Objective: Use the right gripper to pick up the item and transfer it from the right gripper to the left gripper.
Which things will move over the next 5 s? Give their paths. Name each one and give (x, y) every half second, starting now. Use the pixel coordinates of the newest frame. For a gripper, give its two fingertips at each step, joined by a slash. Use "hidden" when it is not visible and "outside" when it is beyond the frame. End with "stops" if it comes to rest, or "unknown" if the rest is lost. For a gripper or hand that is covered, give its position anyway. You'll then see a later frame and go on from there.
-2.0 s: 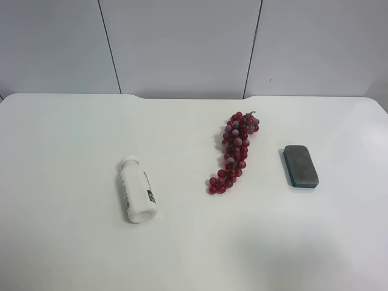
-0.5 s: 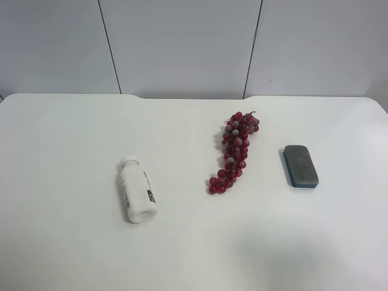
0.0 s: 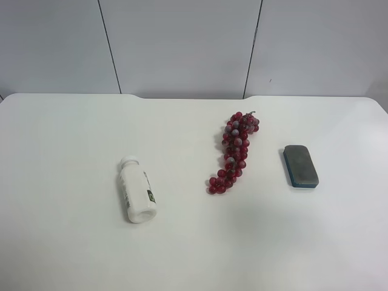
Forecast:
grey and blue board eraser: (301, 166) (301, 166) (301, 166) (301, 166) (301, 166) (301, 166) (301, 166) (301, 166) (302, 167) (299, 159) (292, 137)
right gripper: outside outside outside (302, 161)/(351, 166) (291, 172)/(336, 176) (287, 182)/(332, 179) (288, 182)/(329, 177) (291, 182)/(325, 178) (293, 183)/(321, 179) (292, 176)/(316, 171) (286, 155)/(309, 147)

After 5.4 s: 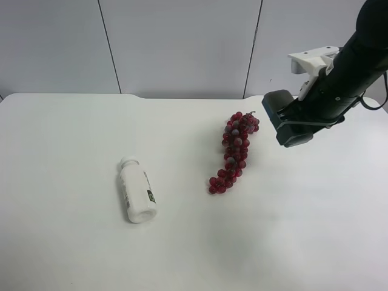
grey and blue board eraser: (286, 117) (224, 136) (178, 159) (140, 184) (128, 190) (102, 195) (85, 185) (91, 176) (96, 174) stops
left gripper: outside outside outside (29, 189)/(0, 215) (82, 163)/(50, 192) (96, 159)/(64, 188) (96, 156)/(68, 183) (84, 167)/(70, 180) stops
right gripper: (280, 137)/(303, 126) (225, 159)/(245, 143) (189, 190)/(206, 167) (155, 218)/(172, 189) (145, 226)/(161, 194) (118, 232)/(136, 195) (99, 222)/(120, 184) (96, 218)/(118, 180) (92, 241)/(138, 155) (210, 203)/(237, 240) (319, 199)/(336, 290)

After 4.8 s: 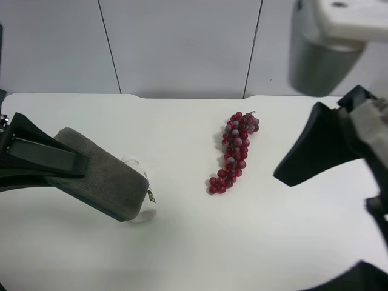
grey and blue board eraser: (97, 174) (97, 174) (97, 173) (97, 170) (97, 170) (98, 166) (97, 150) (97, 134) (101, 115) (89, 110) (71, 123)
left gripper: (87, 166)/(73, 178) (87, 166)/(73, 178) (87, 166)/(73, 178) (88, 163)/(74, 175) (89, 163)/(74, 175) (89, 159)/(75, 172) (92, 144)/(78, 156) (94, 129)/(82, 140) (101, 111)/(90, 120) (90, 105)/(81, 114) (72, 118)/(63, 126)
right gripper: (281, 179)/(297, 290) (371, 231)/(386, 290) outside outside outside outside outside outside outside outside outside

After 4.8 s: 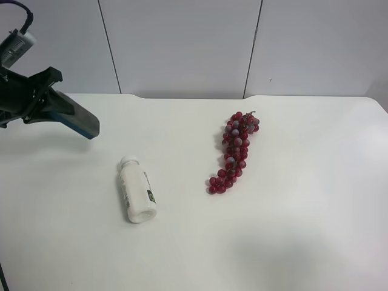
grey and blue board eraser: (73, 115) (69, 131) (69, 142) (72, 149) stops
left gripper: (74, 110)/(65, 118) (69, 125)/(60, 134) (74, 116)/(42, 137) (66, 102)/(29, 123) (46, 74)/(4, 98) outside outside outside outside outside outside

